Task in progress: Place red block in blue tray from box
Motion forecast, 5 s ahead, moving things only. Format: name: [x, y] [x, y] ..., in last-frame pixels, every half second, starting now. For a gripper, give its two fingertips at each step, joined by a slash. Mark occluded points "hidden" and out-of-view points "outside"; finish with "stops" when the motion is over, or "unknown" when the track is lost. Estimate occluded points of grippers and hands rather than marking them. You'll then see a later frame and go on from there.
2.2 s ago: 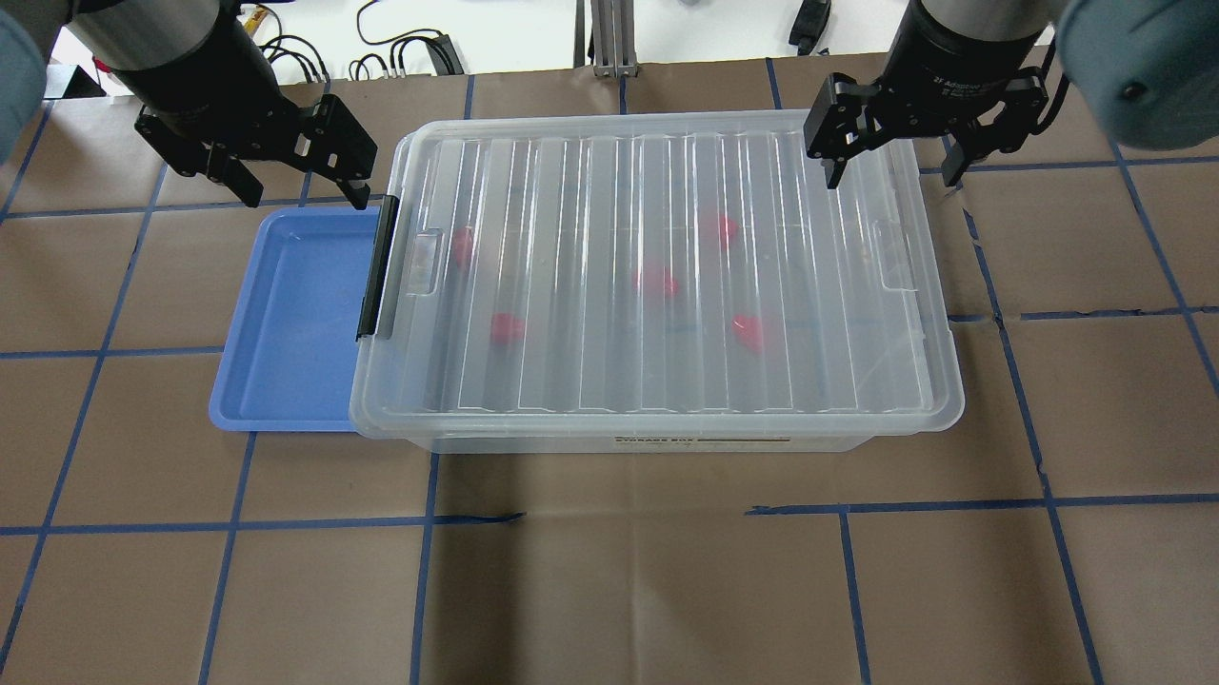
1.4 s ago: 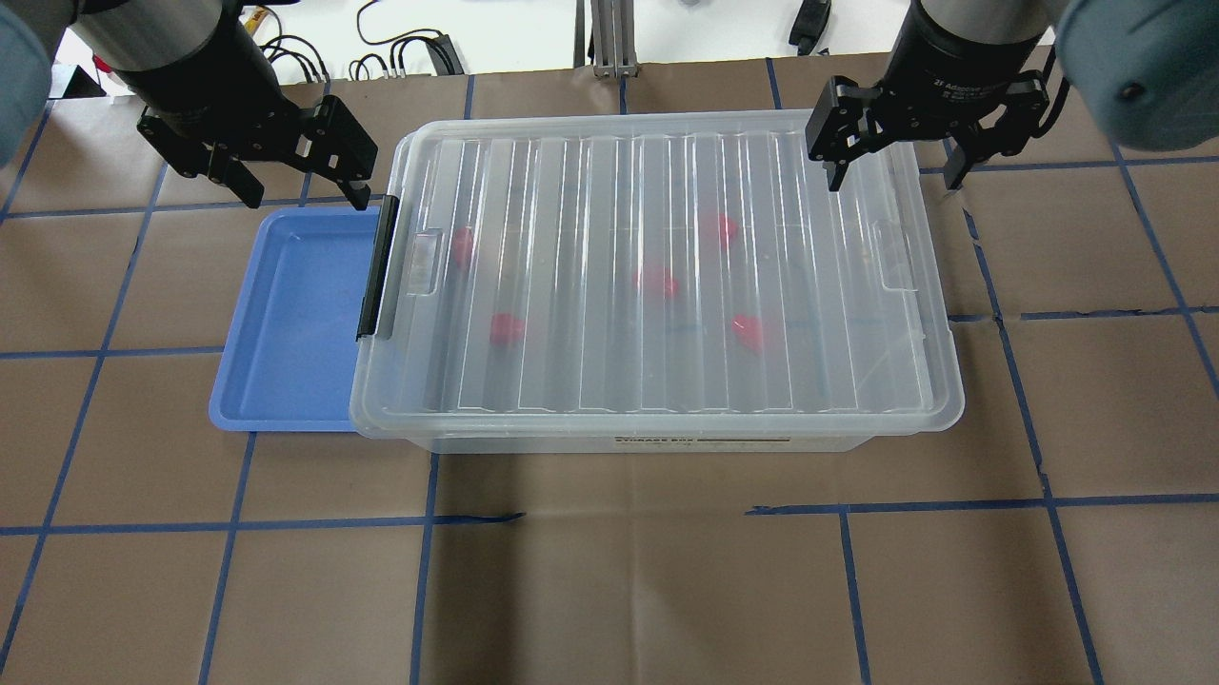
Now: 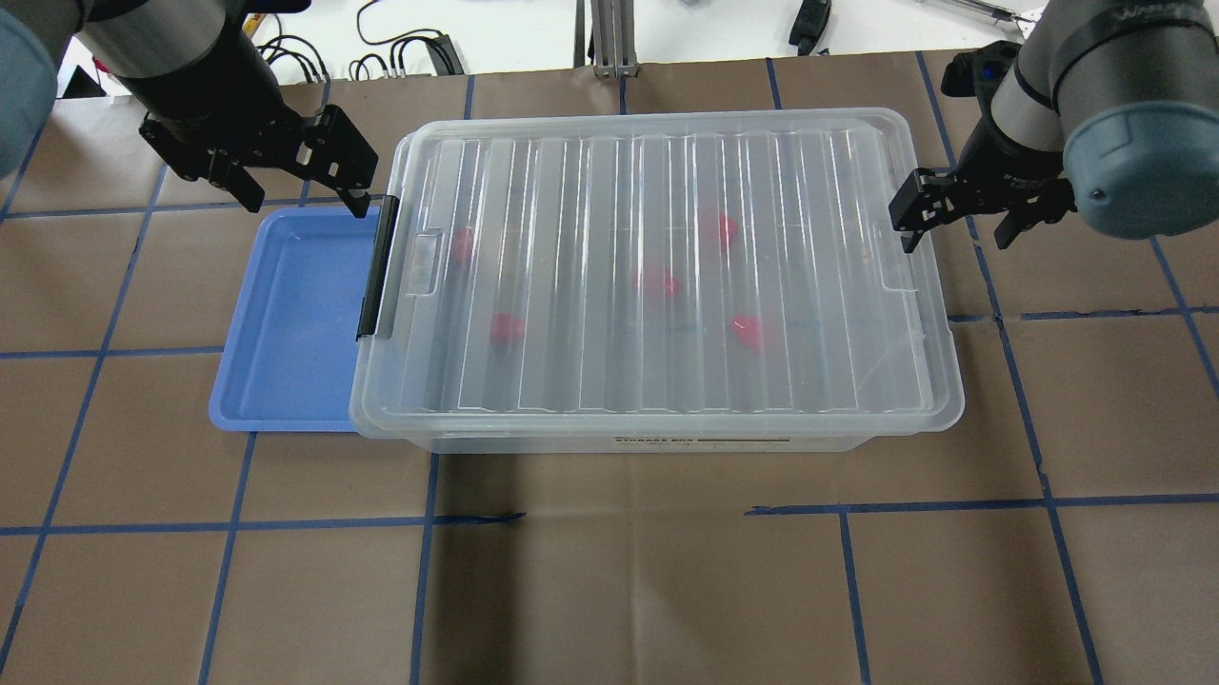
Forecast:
clear plastic box lid: [655, 266] [655, 266] [681, 266] [712, 265] [748, 263] [789, 263] [830, 263] [854, 263] stops
robot's left gripper: [265, 205]/[362, 210] [266, 203]/[363, 205] [262, 205]/[361, 205] [268, 207]/[365, 208] [269, 206]/[363, 217] [281, 214]/[365, 240] [295, 218]/[362, 263] [308, 215]/[344, 281] [330, 221]/[338, 296] [353, 223]/[348, 299] [421, 214]/[413, 287]
robot's right gripper: [909, 243]/[996, 240] [903, 269]/[986, 267] [924, 270]/[1006, 266] [963, 265]/[1044, 259] [1000, 265]/[1081, 256] [1041, 265]/[1123, 253] [1085, 265]/[1169, 253] [1119, 266]/[1206, 258] [1109, 207]/[1206, 197] [990, 162]/[1093, 150] [856, 170]/[963, 161]

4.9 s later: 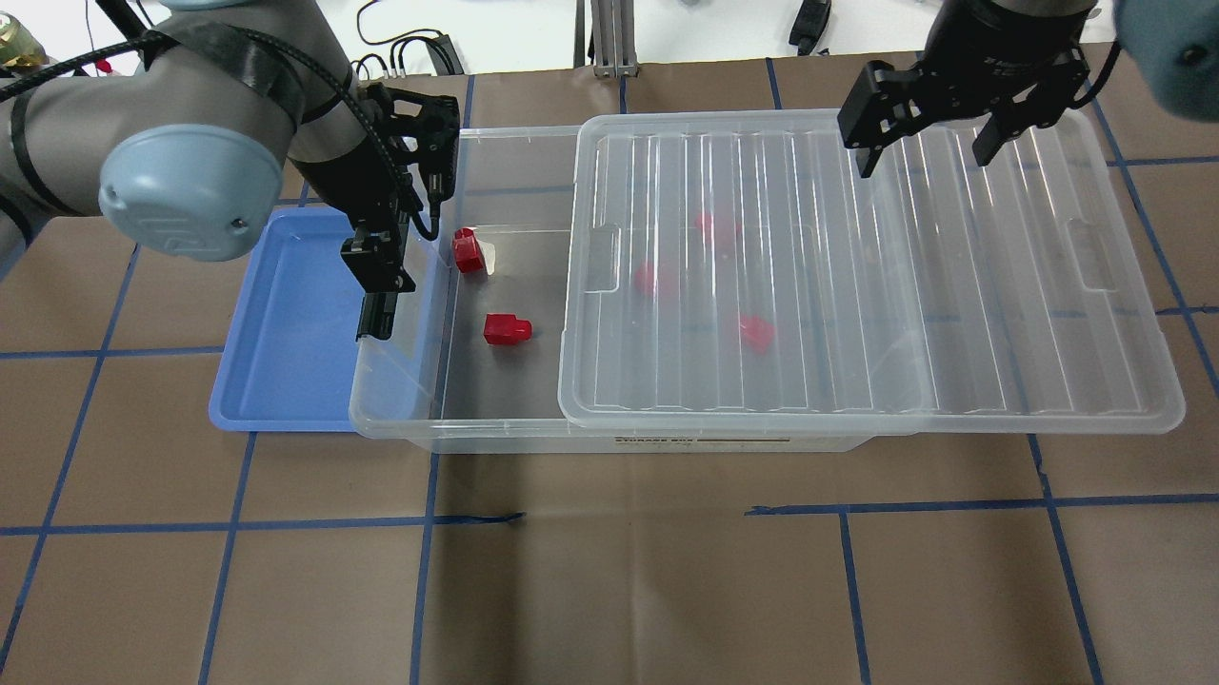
red block: [507, 329] [507, 329] [507, 329] [507, 329] [507, 329] [504, 321] [496, 292] [466, 255] [368, 242] [311, 264] [325, 289]
robot's left gripper: [411, 214]/[404, 287] [451, 229]/[440, 298] [475, 257]/[467, 320] [499, 280]/[490, 338] [505, 287]/[496, 342] [503, 309]/[499, 331] [497, 286]/[493, 309] [469, 238]/[464, 263] [352, 228]/[345, 254] [304, 250]/[298, 275] [321, 277]/[315, 300]
robot's right gripper: [869, 167]/[976, 157] [834, 180]/[940, 171] [830, 186]/[935, 179] [828, 188]/[933, 181] [828, 189]/[933, 181] [827, 190]/[931, 183] [826, 190]/[931, 182] [836, 187]/[940, 179] [976, 163]/[1079, 157] [1134, 188]/outside [1190, 233]/outside

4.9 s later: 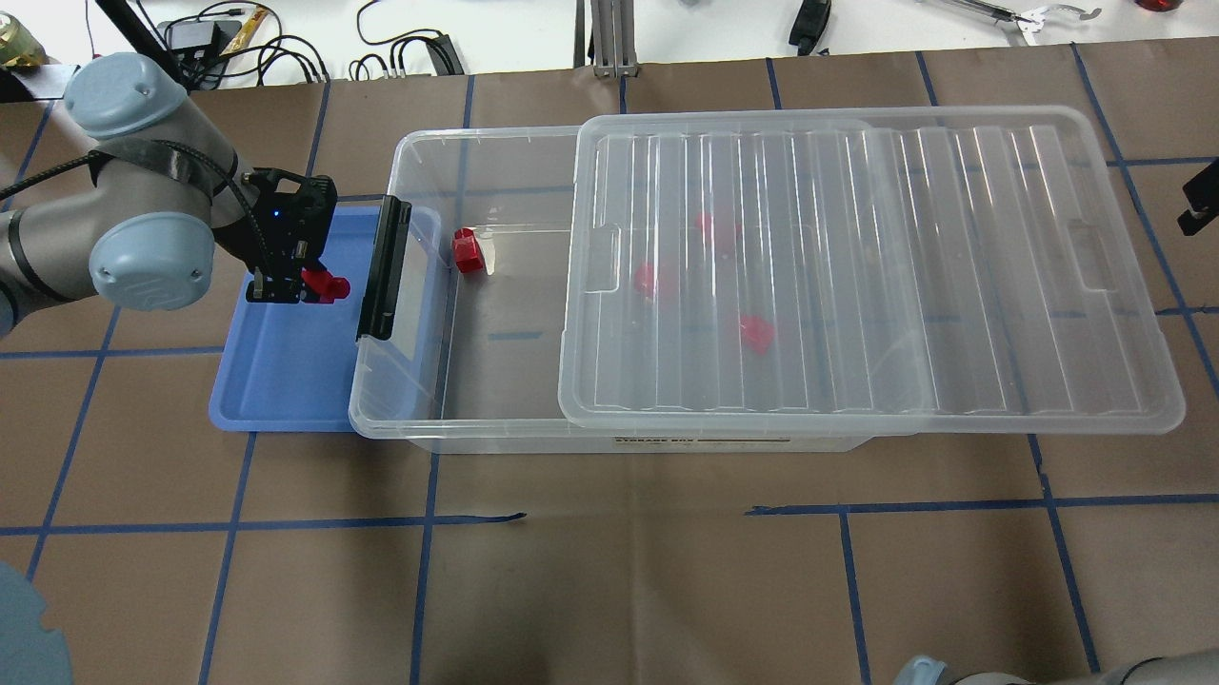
clear plastic box lid: [857, 263] [857, 263] [850, 263] [828, 263] [799, 263] [763, 263] [723, 263] [687, 265] [673, 265] [660, 266] [653, 266]
red block: [324, 287] [334, 296] [341, 304] stops
robot's left gripper: [318, 273]/[312, 297] [331, 287]/[326, 309] [338, 290]/[332, 312] [336, 287]/[330, 312] [322, 253]/[308, 312] [294, 227]/[283, 290] [269, 198]/[254, 265] [269, 193]/[254, 263] [288, 205]/[304, 268] [299, 208]/[363, 250] [282, 201]/[374, 213]
robot's right gripper: [1188, 226]/outside [1175, 267]/outside [1147, 279]/outside [1116, 276]/[1200, 273] [1085, 285]/[1167, 279] [1045, 285]/[1127, 278] [1006, 288]/[1087, 281] [962, 287]/[1042, 281] [940, 280]/[1021, 274] [944, 233]/[1033, 223] [851, 204]/[952, 197]

